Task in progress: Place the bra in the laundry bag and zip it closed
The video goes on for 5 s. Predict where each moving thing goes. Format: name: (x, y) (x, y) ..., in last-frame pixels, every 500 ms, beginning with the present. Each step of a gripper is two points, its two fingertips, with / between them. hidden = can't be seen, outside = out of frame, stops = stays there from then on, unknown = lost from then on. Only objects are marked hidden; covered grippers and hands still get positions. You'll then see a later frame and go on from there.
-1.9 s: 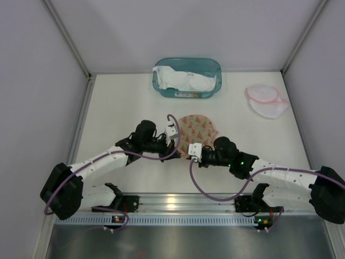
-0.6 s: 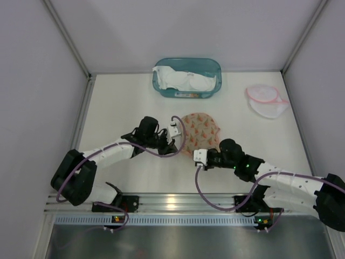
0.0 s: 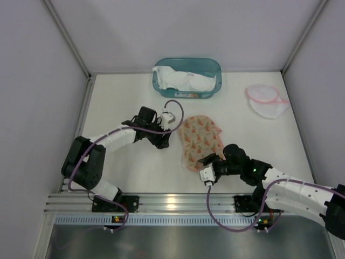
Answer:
orange patterned laundry bag: (202, 143) (201, 132) (202, 128) (202, 128) (187, 127) (169, 125) (151, 124) (137, 112) (125, 97) stops
white mesh bag with pink trim: (267, 101) (267, 101) (267, 101) (267, 101) (267, 101) (267, 101) (267, 101) (267, 101) (267, 101) (265, 106) (259, 114)
robot's left gripper: (163, 139)/(168, 146) (152, 119)/(164, 126) (148, 119)/(161, 125) (145, 121)/(159, 123) (141, 132)/(153, 130) (145, 148)/(154, 143) (144, 132)/(144, 132) (115, 101)/(115, 101) (119, 106)/(129, 99) (111, 102)/(126, 102) (112, 106)/(127, 108)
robot's right gripper: (201, 171)/(198, 161) (200, 147)/(206, 132) (206, 153)/(216, 139) (211, 127)/(225, 125) (192, 135)/(197, 134) (171, 142)/(183, 139) (196, 116)/(209, 109) (222, 106)/(235, 106) (244, 101)/(259, 93) (255, 103)/(264, 93) (251, 117)/(251, 117)

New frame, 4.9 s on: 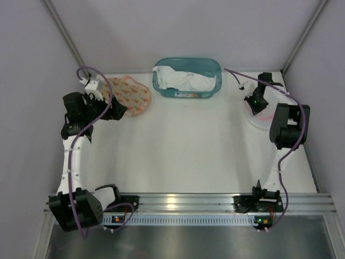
white mesh bag with pink trim: (264, 112) (221, 130) (224, 126) (240, 122) (228, 127) (213, 128) (216, 130) stops
robot's left gripper: (111, 105)/(127, 107) (123, 118)/(137, 124) (146, 128)/(156, 136) (150, 120)/(160, 125) (151, 120)/(161, 125) (152, 124)/(162, 128) (154, 123)/(166, 126) (157, 67)/(171, 68) (148, 73)/(158, 72) (150, 72)/(159, 69) (152, 69)/(160, 66)
robot's right gripper: (254, 114)/(254, 114) (222, 117)/(222, 117) (241, 117)/(241, 117) (267, 122)/(267, 122) (232, 132)/(232, 132) (241, 127)/(241, 127) (256, 116)/(266, 123) (238, 91)/(254, 89) (233, 99)/(247, 100) (233, 101)/(246, 102) (232, 103)/(245, 104)

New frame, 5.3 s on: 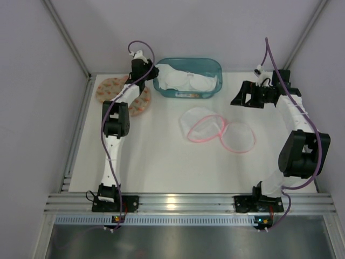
white bra: (184, 79) (185, 80) (185, 81) (185, 81) (185, 81) (186, 81) (186, 81) (180, 75) (167, 66) (165, 65) (168, 110)
robot's left gripper: (154, 72)/(158, 70) (153, 71)/(158, 69) (154, 67)/(157, 67) (154, 67)/(157, 67) (154, 67)/(157, 67) (155, 68)/(158, 67) (158, 68)/(158, 68) (160, 50)/(160, 50) (160, 33)/(160, 33) (153, 25)/(153, 25) (157, 65)/(157, 65)
robot's right gripper: (231, 103)/(244, 105) (231, 105)/(243, 108) (230, 107)/(242, 109) (230, 107)/(242, 110) (229, 108)/(242, 110) (229, 108)/(242, 111) (229, 108)/(242, 111) (229, 108)/(242, 111) (229, 113)/(241, 115) (229, 116)/(241, 116) (229, 119)/(240, 119)

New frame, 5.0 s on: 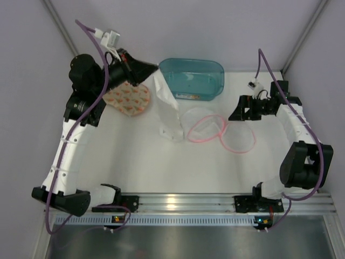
white mesh bag with pink trim: (217, 130) (217, 130) (217, 130) (217, 130) (217, 130) (217, 130) (219, 130) (220, 130) (224, 128) (227, 126) (227, 126)
white bra: (169, 108) (160, 142) (170, 116) (180, 110) (157, 144) (157, 149) (159, 150) stops
robot's left gripper: (157, 65)/(157, 65) (153, 114)/(153, 114) (177, 85)/(177, 85) (170, 76)/(170, 76) (130, 120)/(130, 120) (127, 132)/(127, 132) (143, 140)/(149, 141) (157, 125)/(166, 133) (196, 152)/(200, 160) (200, 156)/(202, 160) (196, 156)/(199, 161)
robot's right gripper: (229, 119)/(240, 119) (228, 123)/(239, 122) (228, 124)/(239, 123) (228, 124)/(240, 123) (223, 127)/(235, 125) (213, 133)/(224, 129) (210, 135)/(221, 131) (207, 135)/(219, 132) (215, 124)/(229, 122) (216, 115)/(230, 113) (218, 118)/(232, 117)

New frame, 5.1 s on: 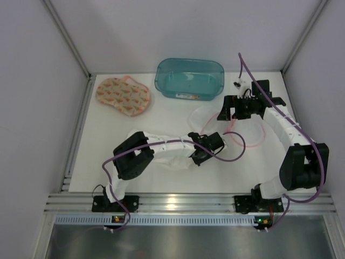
white bra: (161, 151) (160, 147) (153, 149) (152, 149) (151, 149) (150, 148) (148, 147) (151, 143) (155, 144) (159, 146) (161, 145)
robot's left gripper: (196, 158)/(197, 160) (194, 144)/(194, 144) (160, 148)/(160, 148) (141, 127)/(150, 130) (114, 136)/(120, 134) (124, 140)/(127, 138) (124, 135)/(124, 135) (123, 125)/(123, 125) (142, 131)/(142, 131) (142, 127)/(142, 127) (143, 124)/(143, 124)
robot's right gripper: (218, 119)/(232, 117) (218, 118)/(232, 117) (217, 119)/(230, 118) (211, 132)/(222, 130) (211, 133)/(222, 130) (212, 134)/(223, 131) (212, 133)/(223, 130) (212, 133)/(223, 130) (212, 134)/(222, 131) (181, 139)/(184, 139) (163, 141)/(165, 142)

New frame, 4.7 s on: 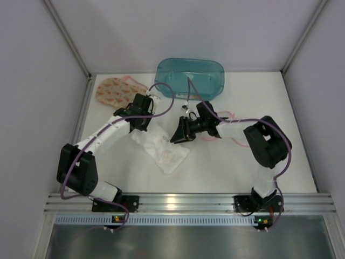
white bra: (160, 146) (161, 145) (165, 147) (169, 149) (167, 145) (170, 148) (173, 149) (176, 149) stops
robot's left gripper: (142, 126)/(142, 126) (144, 122)/(144, 122) (154, 126)/(154, 126) (153, 128)/(153, 128) (154, 123)/(154, 123) (168, 144)/(168, 144) (173, 158)/(173, 158) (172, 154)/(176, 161) (165, 140)/(171, 146) (159, 148)/(165, 154) (156, 160)/(159, 169)
robot's right gripper: (170, 141)/(174, 142) (162, 142)/(162, 142) (160, 136)/(160, 136) (166, 140)/(166, 140) (167, 146)/(167, 146) (166, 146)/(166, 146) (168, 146)/(169, 146) (174, 143)/(178, 143) (176, 138)/(181, 138) (179, 134)/(186, 133) (189, 138)/(198, 138)

